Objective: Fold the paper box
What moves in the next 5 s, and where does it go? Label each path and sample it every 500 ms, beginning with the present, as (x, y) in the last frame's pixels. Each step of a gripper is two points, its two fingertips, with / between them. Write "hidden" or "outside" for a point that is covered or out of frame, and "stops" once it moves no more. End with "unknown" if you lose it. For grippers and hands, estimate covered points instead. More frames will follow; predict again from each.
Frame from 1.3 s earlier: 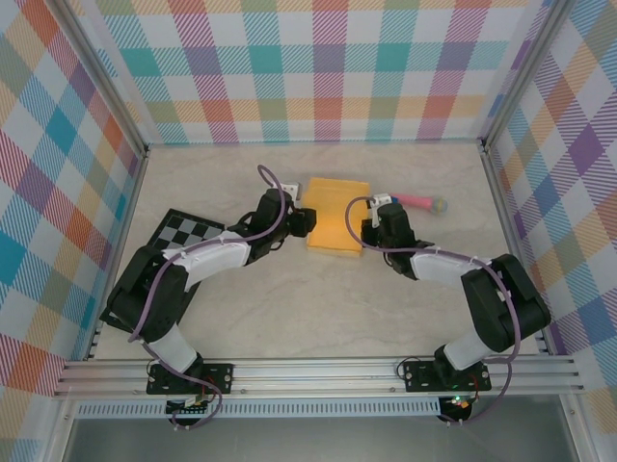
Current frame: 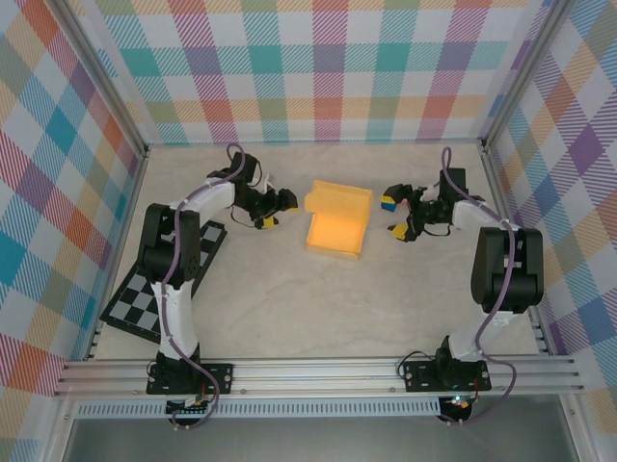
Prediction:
yellow paper box: (338, 218) (339, 219) (340, 219) (341, 219) (343, 224) (345, 228) (347, 226) (348, 226) (347, 227) stops
robot's left gripper: (279, 222)/(298, 210) (272, 216)/(291, 199) (286, 219)/(305, 202) (296, 227)/(316, 211) (300, 235)/(320, 222) (298, 236)/(319, 225) (296, 236)/(317, 226) (272, 212)/(291, 196) (300, 198)/(310, 176) (321, 206)/(329, 181) (324, 213)/(331, 188)
robot's right gripper: (380, 200)/(388, 227) (383, 201)/(390, 230) (368, 218)/(378, 246) (367, 218)/(378, 245) (368, 225)/(382, 250) (373, 232)/(391, 255) (392, 229)/(409, 254) (399, 199)/(411, 226) (391, 190)/(394, 220) (372, 193)/(376, 223) (371, 193)/(375, 223)

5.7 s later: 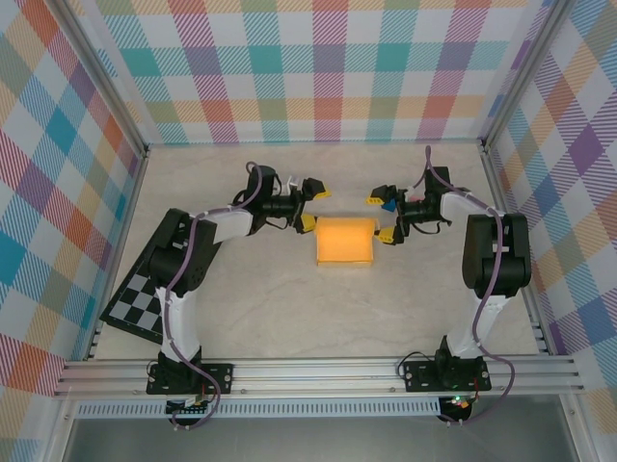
yellow paper box: (345, 241) (345, 241) (346, 239) (346, 241) (345, 248) (344, 253) stops
robot's left gripper: (322, 220)/(331, 195) (314, 228)/(326, 204) (316, 233)/(329, 209) (322, 232)/(336, 210) (316, 239)/(333, 223) (317, 241)/(335, 230) (313, 241)/(333, 231) (310, 243)/(330, 231) (301, 235)/(319, 221) (313, 237)/(329, 219) (320, 239)/(335, 220)
robot's right gripper: (364, 204)/(373, 233) (364, 208)/(372, 234) (364, 209)/(371, 233) (365, 215)/(371, 233) (366, 226)/(372, 237) (366, 235)/(373, 243) (368, 234)/(377, 240) (368, 227)/(378, 235) (369, 220)/(379, 233) (366, 219)/(374, 234) (364, 226)/(372, 240)

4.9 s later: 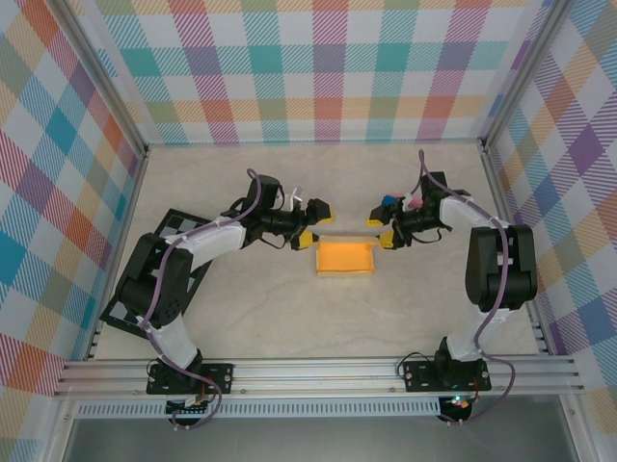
robot's left gripper: (320, 239)/(335, 220) (316, 249)/(334, 234) (313, 253)/(332, 241) (300, 258)/(322, 251) (293, 265)/(317, 261) (291, 267)/(317, 266) (289, 264)/(315, 264) (286, 265)/(312, 267) (284, 270)/(311, 272) (289, 248)/(315, 254) (299, 230)/(324, 241)
robot's right gripper: (365, 225)/(372, 239) (365, 233)/(372, 243) (367, 246)/(372, 252) (370, 245)/(377, 250) (369, 253)/(379, 258) (370, 264)/(381, 268) (366, 251)/(383, 254) (363, 269)/(380, 269) (363, 267)/(379, 266) (368, 248)/(387, 240) (368, 287)/(372, 250)

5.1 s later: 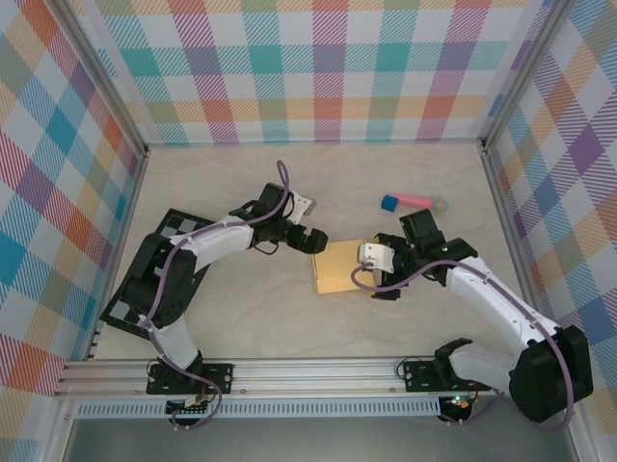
yellow paper box: (343, 266) (343, 266) (343, 266) (340, 261) (335, 256) (328, 253) (325, 251) stops
robot's left gripper: (301, 232)/(325, 243) (309, 223)/(332, 234) (308, 224)/(332, 236) (307, 230)/(331, 240) (308, 236)/(331, 244) (304, 241)/(329, 248) (298, 248)/(322, 247) (285, 236)/(311, 238) (277, 261)/(303, 258) (287, 273)/(314, 267) (294, 255)/(320, 251)
robot's right gripper: (370, 288)/(372, 251) (355, 241)/(384, 231) (356, 272)/(369, 299) (347, 260)/(354, 277) (349, 268)/(353, 276) (345, 259)/(348, 264) (341, 259)/(346, 265) (351, 253)/(366, 265) (351, 235)/(362, 238) (348, 247)/(356, 249) (345, 257)/(351, 259)

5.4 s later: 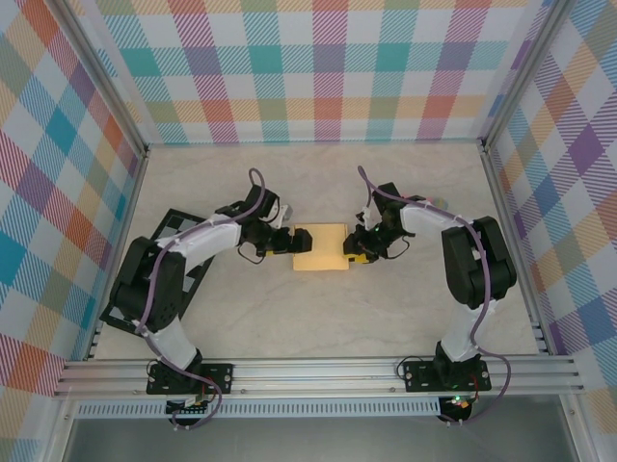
yellow paper box: (320, 246) (320, 246) (320, 246) (321, 244) (321, 243) (320, 242) (320, 241) (320, 241) (320, 239) (319, 236) (318, 233)
robot's left gripper: (281, 251)/(308, 248) (285, 261)/(309, 257) (293, 258)/(311, 255) (291, 263)/(311, 261) (288, 255)/(310, 256) (287, 255)/(310, 255) (288, 254)/(310, 255) (290, 254)/(311, 253) (292, 253)/(312, 252) (289, 250)/(310, 249) (267, 204)/(289, 201)

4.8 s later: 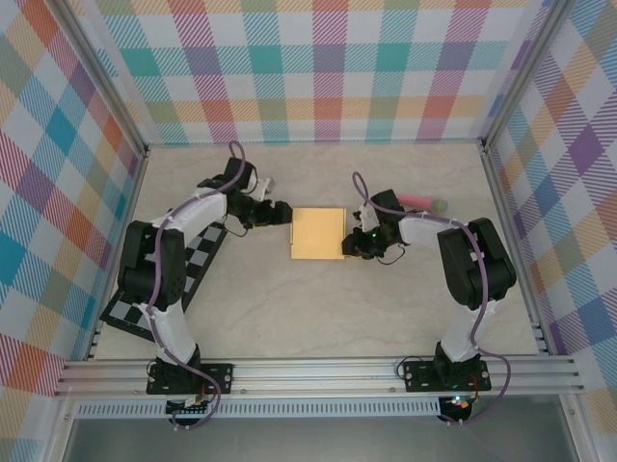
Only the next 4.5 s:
yellow paper box: (318, 233) (318, 233) (319, 235) (322, 243) (323, 247) (325, 248) (328, 249) (328, 249) (326, 248) (323, 242)
robot's left gripper: (269, 224)/(290, 221) (287, 196)/(308, 198) (302, 214)/(320, 218) (301, 233)/(318, 233) (301, 237)/(317, 234) (303, 239)/(317, 235) stops
robot's right gripper: (342, 253)/(346, 254) (344, 251)/(351, 252) (351, 243)/(362, 244) (363, 251)/(376, 258) (357, 247)/(365, 260) (344, 244)/(352, 257) (341, 237)/(348, 250) (342, 239)/(351, 255) (332, 233)/(341, 249) (329, 220)/(337, 235)

